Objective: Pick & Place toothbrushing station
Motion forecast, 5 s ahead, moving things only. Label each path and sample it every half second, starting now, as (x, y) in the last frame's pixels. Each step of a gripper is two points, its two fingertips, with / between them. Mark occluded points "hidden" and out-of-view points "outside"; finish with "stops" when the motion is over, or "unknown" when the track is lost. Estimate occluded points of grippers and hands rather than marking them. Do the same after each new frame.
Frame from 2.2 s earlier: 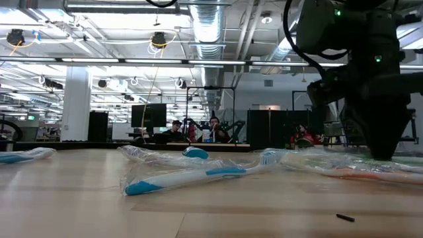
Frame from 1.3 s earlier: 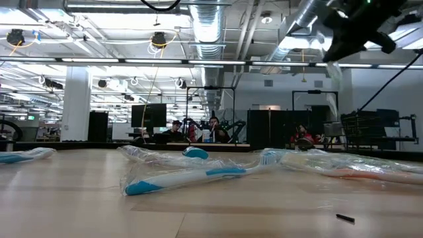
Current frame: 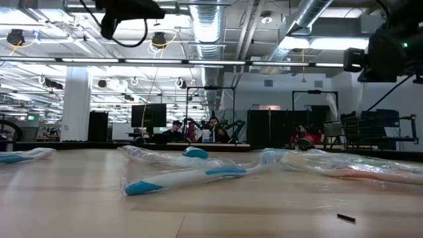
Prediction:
robot's left gripper: (165, 16)/(165, 16) (159, 19)/(159, 19) (159, 19)/(159, 19) (159, 19)/(159, 19) (159, 19)/(159, 19) (160, 23)/(160, 22) (161, 25)/(161, 25) (161, 24)/(161, 24) (161, 23)/(162, 23) stops
robot's right gripper: (360, 79)/(360, 79) (364, 86)/(365, 86) (364, 91)/(365, 91) (363, 89)/(363, 89) (363, 90)/(363, 90) (362, 88)/(362, 88) (359, 87)/(360, 87) (361, 95)/(362, 95) (359, 93)/(359, 93) (357, 93)/(358, 93) (354, 91)/(355, 91)

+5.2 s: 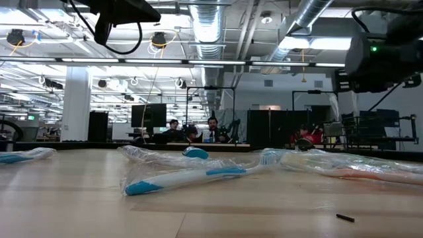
wrapped green toothbrush: (354, 83) (354, 85) (353, 78) (350, 64) (350, 68) (346, 75) (329, 76) (328, 89) (330, 95) (332, 101) (332, 102)
robot's left gripper: (161, 19)/(161, 19) (161, 17)/(161, 16) (159, 8)/(159, 7) stops
robot's right gripper: (352, 87)/(353, 87) (353, 91)/(354, 91) (350, 79)/(351, 79) (351, 59)/(352, 59) (351, 71)/(351, 71) (351, 79)/(352, 79) (326, 72)/(326, 72) (326, 83)/(327, 83) (333, 91)/(334, 91) (330, 96)/(330, 96) (331, 97)/(332, 97)

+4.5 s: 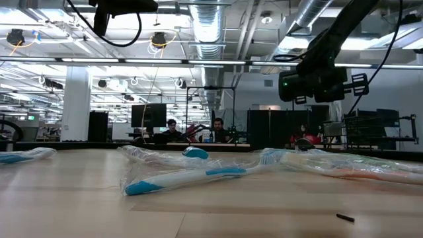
wrapped green toothbrush: (332, 101) (332, 102) (332, 106) (332, 116) stops
robot's right gripper: (330, 96)/(330, 96) (331, 97)/(332, 97) (327, 104)/(328, 103) (325, 116)/(326, 116) (327, 111)/(328, 111) (328, 114)/(328, 114) (328, 114)/(329, 114) (328, 115)/(328, 115) (329, 112)/(330, 112) stops

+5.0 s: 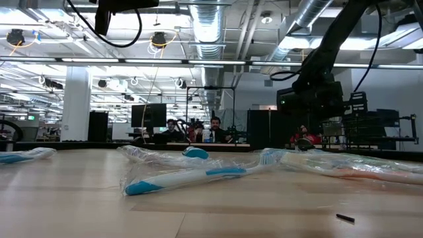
robot's left gripper: (159, 3)/(159, 3) (159, 3)/(159, 2) (159, 2)/(159, 2) (159, 2)/(159, 2) (159, 0)/(159, 0) outside outside outside outside (170, 4)/(170, 4) (172, 5)/(172, 4)
robot's right gripper: (331, 113)/(331, 113) (332, 114)/(333, 114) (329, 114)/(335, 114) (328, 112)/(333, 112) (322, 112)/(335, 111) (328, 99)/(344, 98) (341, 78)/(358, 77) (338, 71)/(346, 71) (307, 60)/(307, 60) (294, 92)/(294, 92) (299, 115)/(299, 115)

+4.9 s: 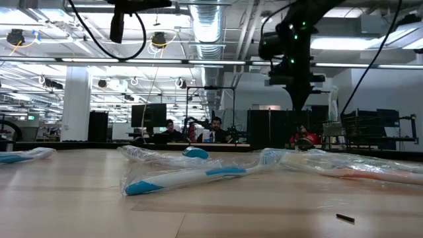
robot's left gripper: (172, 4)/(172, 4) (174, 8)/(174, 8) (174, 4)/(174, 3) (174, 0)/outside outside outside outside outside (144, 19)/(144, 19) (136, 11)/(136, 11) (133, 10)/(133, 10)
robot's right gripper: (297, 112)/(297, 112) (309, 125)/(309, 125) (319, 125)/(319, 125) (329, 125)/(329, 125) (324, 125)/(324, 125) (287, 104)/(287, 104) (270, 55)/(270, 55) (285, 6)/(285, 6) outside (330, 27)/(330, 27) outside

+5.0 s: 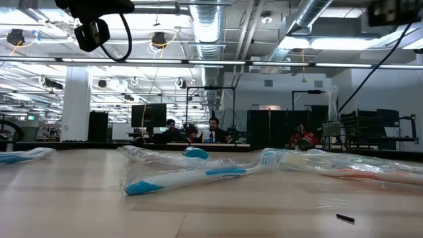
robot's right gripper: outside (418, 2)/(418, 2) (342, 78)/(346, 90) (311, 138)/(324, 151) (310, 143)/(320, 151) (309, 132)/(323, 139) (309, 131)/(323, 138) (300, 139)/(314, 143) (308, 155)/(323, 159) (306, 174)/(320, 175) (322, 179)/(328, 178)

